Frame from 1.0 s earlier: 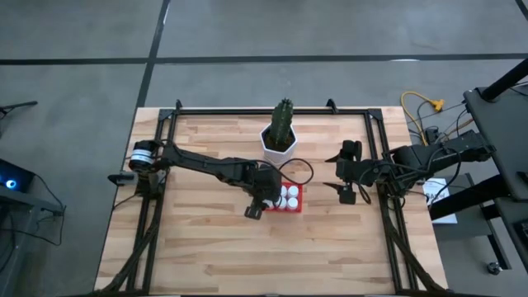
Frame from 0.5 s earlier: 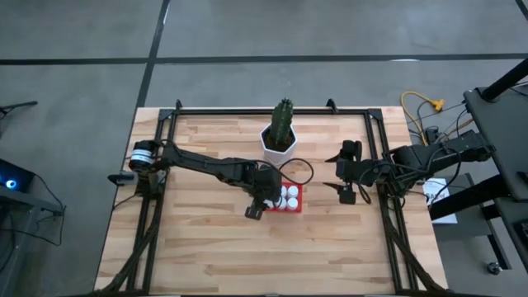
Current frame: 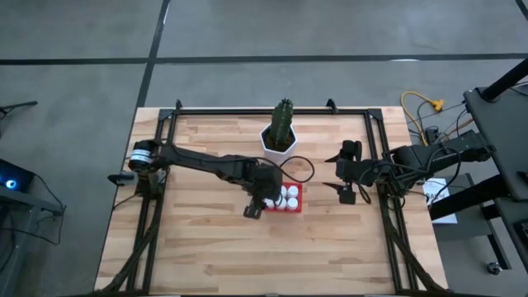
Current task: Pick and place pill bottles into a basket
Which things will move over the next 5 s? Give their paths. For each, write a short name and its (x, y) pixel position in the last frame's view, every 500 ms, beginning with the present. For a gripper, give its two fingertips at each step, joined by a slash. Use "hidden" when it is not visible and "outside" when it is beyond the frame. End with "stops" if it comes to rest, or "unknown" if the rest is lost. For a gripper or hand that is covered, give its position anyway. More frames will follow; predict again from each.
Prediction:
robot's left gripper: (271, 196)/(268, 206) (267, 188)/(263, 199) (246, 177)/(243, 189) (227, 169)/(225, 180) (221, 173)/(220, 179) (214, 182)/(213, 182) (205, 180)/(205, 180) stops
robot's right gripper: (324, 182)/(326, 163) (321, 182)/(323, 163) (310, 183)/(312, 163) (305, 182)/(308, 161) (305, 185)/(305, 176) (314, 185)/(314, 185) (331, 186)/(331, 186) (335, 180)/(335, 180) (334, 163)/(334, 163) (332, 164)/(332, 164) (330, 168)/(330, 168)

